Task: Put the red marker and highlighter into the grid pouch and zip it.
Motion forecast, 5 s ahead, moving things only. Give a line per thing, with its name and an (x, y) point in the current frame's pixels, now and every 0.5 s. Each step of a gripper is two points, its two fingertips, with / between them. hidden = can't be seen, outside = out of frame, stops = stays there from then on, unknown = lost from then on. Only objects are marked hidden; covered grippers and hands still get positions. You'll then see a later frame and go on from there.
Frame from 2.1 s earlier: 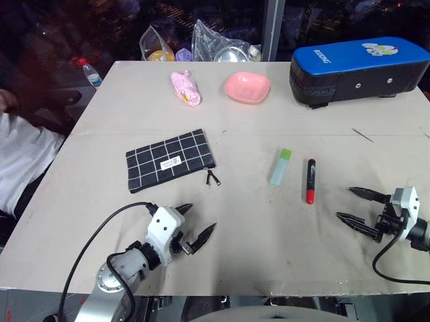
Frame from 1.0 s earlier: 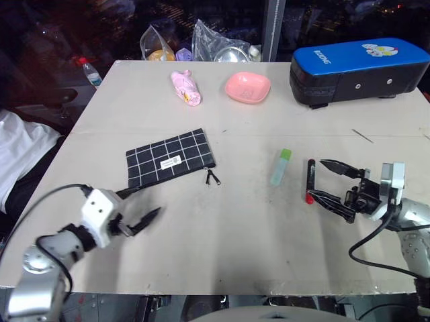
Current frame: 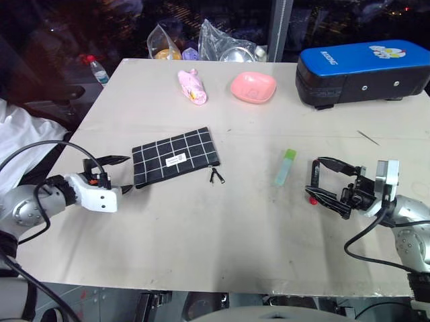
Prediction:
black grid pouch: (175, 157) (195, 147) (203, 136) (207, 132) (208, 129) (218, 125) (248, 123) (251, 129) (254, 133) stops
left gripper: (130, 158)/(134, 186) (168, 152)/(169, 179) (176, 137)/(187, 165) (188, 135)/(197, 157) (198, 139)/(200, 142) (205, 136)/(207, 140) (226, 131)/(228, 134) (230, 138)/(232, 140) (233, 142)/(234, 144) stops
right gripper: (317, 158)/(305, 188) (318, 160)/(305, 188) (319, 159)/(305, 188) (321, 157)/(305, 184) (323, 154)/(306, 179) (320, 150)/(302, 173) (304, 127)/(281, 144) (295, 123)/(278, 132) (288, 123)/(278, 129) (283, 126)/(277, 130) (278, 128)/(274, 132)

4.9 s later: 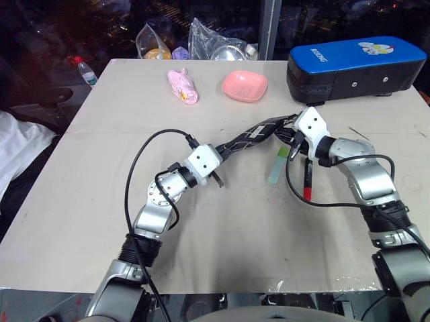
black grid pouch: (256, 134) (255, 133) (253, 132) (255, 135) (257, 140) (259, 142) (262, 142) (266, 140) (266, 136) stops
left gripper: (236, 142)/(237, 145) (232, 136)/(234, 139) (232, 135)/(234, 138) (236, 143)/(238, 146) (241, 156)/(243, 159) (246, 164)/(248, 167) (249, 165)/(250, 168) (249, 164)/(251, 167) (246, 160)/(248, 163) (248, 156)/(249, 158) (248, 153)/(249, 156)
right gripper: (278, 128)/(275, 131) (275, 130)/(272, 134) (271, 134)/(269, 137) (271, 136)/(269, 139) (276, 136)/(275, 139) (275, 139)/(273, 142) (269, 149)/(268, 152) (264, 162)/(263, 166) (263, 167)/(262, 170) (257, 171)/(256, 175) (258, 162)/(256, 177)

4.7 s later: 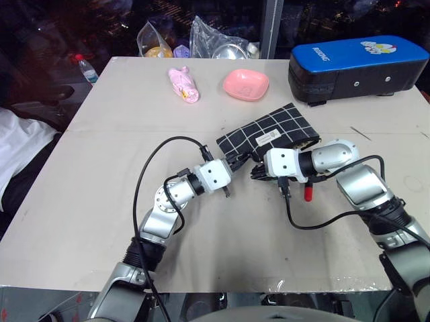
black grid pouch: (269, 135) (267, 137) (266, 139) (263, 139) (260, 139) (261, 138) (266, 135) (268, 134) stops
red and black marker: (311, 181) (311, 181) (311, 181) (311, 181) (311, 181) (311, 181) (311, 181) (311, 180) (323, 159) (325, 132) (291, 137)
left gripper: (249, 154)/(250, 157) (248, 153)/(249, 155) (245, 151)/(247, 154) (246, 150)/(248, 153) (248, 149)/(249, 152) (247, 147)/(248, 150) (244, 144)/(246, 147) (244, 144)/(246, 146) (245, 143)/(247, 146) stops
right gripper: (251, 173)/(251, 176) (263, 155)/(260, 178) (283, 137)/(274, 168) (273, 136)/(266, 163) (263, 135)/(258, 159) (274, 132)/(264, 156) (311, 132)/(289, 154) (318, 169)/(301, 180) (326, 163)/(322, 165) (330, 133)/(327, 138) (299, 133)/(298, 142)

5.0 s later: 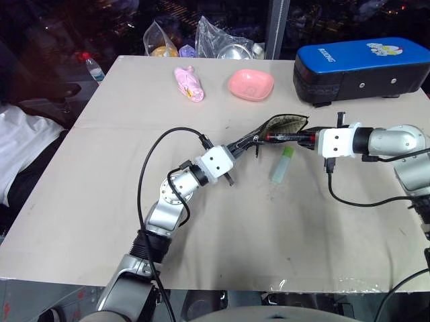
black grid pouch: (271, 133) (268, 133) (266, 133) (264, 130) (258, 128) (254, 126) (251, 125) (252, 125) (262, 127) (272, 132) (274, 132)
red and black marker: (291, 137) (283, 135) (275, 132) (268, 133) (255, 133) (247, 133) (245, 132) (245, 132) (252, 134) (260, 137) hidden
green highlighter: (280, 168) (280, 168) (280, 168) (280, 168) (280, 168) (280, 168) (279, 166) (286, 147) (312, 118) (291, 124) (277, 136)
left gripper: (247, 141)/(249, 144) (247, 141)/(248, 144) (247, 141)/(248, 144) (245, 141)/(246, 144) (237, 138)/(239, 140) (231, 136)/(232, 139) (227, 138)/(228, 140) (228, 137)/(230, 140) (240, 137)/(241, 140) (251, 140)/(252, 143) (253, 140)/(255, 143)
right gripper: (299, 133)/(298, 142) (289, 129)/(289, 139) (280, 126)/(281, 137) (271, 117)/(272, 142) (293, 122)/(277, 142) (298, 138)/(274, 153) (281, 165)/(264, 171) (291, 152)/(284, 158) (321, 117)/(316, 127) (296, 116)/(299, 130) (283, 115)/(283, 140)

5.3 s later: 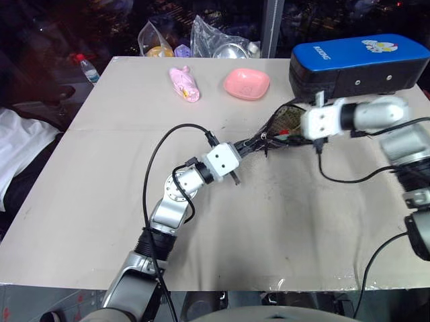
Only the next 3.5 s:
black grid pouch: (276, 130) (282, 134) (288, 140) (282, 142) (280, 140) (279, 139) (274, 141) (270, 143)
red and black marker: (269, 137) (270, 140) (276, 145) (271, 146) hidden hidden hidden hidden
green highlighter: (273, 140) (275, 140) (280, 146) (275, 148) hidden hidden hidden hidden
left gripper: (255, 140)/(256, 142) (256, 142)/(257, 144) (263, 150)/(264, 153) (262, 155)/(264, 158) (263, 158)/(264, 160) (261, 158)/(263, 160) (258, 157)/(259, 160) (255, 157)/(256, 160)
right gripper: (288, 103)/(283, 142) (294, 144)/(284, 172) (272, 154)/(259, 167) (260, 159)/(258, 162) (275, 152)/(273, 154) (285, 143)/(284, 146) (302, 138)/(300, 141) (318, 133)/(317, 135)

